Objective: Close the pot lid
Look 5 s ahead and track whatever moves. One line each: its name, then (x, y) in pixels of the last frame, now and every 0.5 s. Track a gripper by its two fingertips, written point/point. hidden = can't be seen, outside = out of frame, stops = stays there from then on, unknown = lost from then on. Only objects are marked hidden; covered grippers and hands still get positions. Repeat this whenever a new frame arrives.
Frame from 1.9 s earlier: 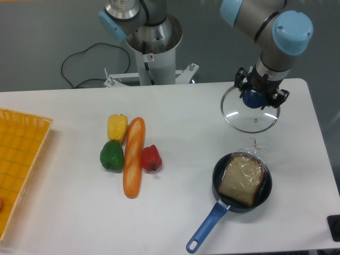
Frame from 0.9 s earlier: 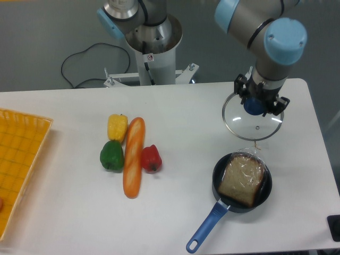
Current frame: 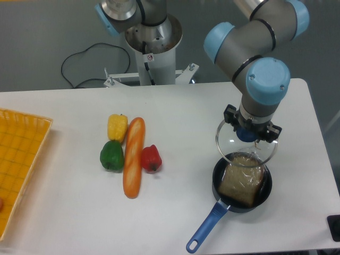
glass lid with blue knob: (246, 141) (249, 146) (246, 147) (243, 148) (240, 148) (240, 146) (241, 142) (240, 144) (240, 148) (240, 153) (243, 156)
gripper: (254, 139)/(240, 133) (256, 144)/(242, 138) (255, 146)/(241, 140) (251, 152)/(237, 146) (248, 148)/(234, 142) (248, 145)/(234, 140) (249, 143)/(235, 137) (251, 141)/(237, 135) (250, 151)/(236, 145) (249, 155)/(235, 150) (252, 158)/(238, 153)

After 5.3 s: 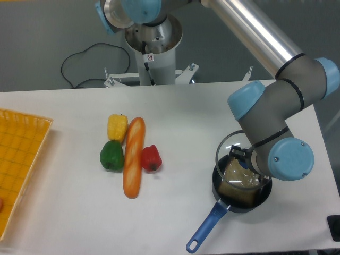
glass lid with blue knob: (245, 159) (246, 162) (247, 164) (247, 166) (246, 168) (245, 170) stops
gripper: (256, 162)/(241, 157) (259, 165)/(244, 160) (258, 166)/(243, 162) (256, 168)/(241, 164) (255, 170)/(241, 165) (254, 172)/(239, 168) (253, 173)/(238, 169) (255, 174)/(236, 169) (256, 175)/(235, 169) (257, 175)/(234, 169) (261, 176)/(230, 167)

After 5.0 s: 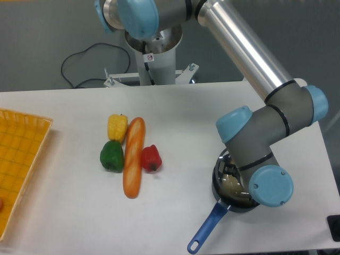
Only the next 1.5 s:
gripper: (261, 176)/(230, 167) (261, 171)/(229, 163) (262, 164)/(231, 153) (269, 145)/(239, 130)

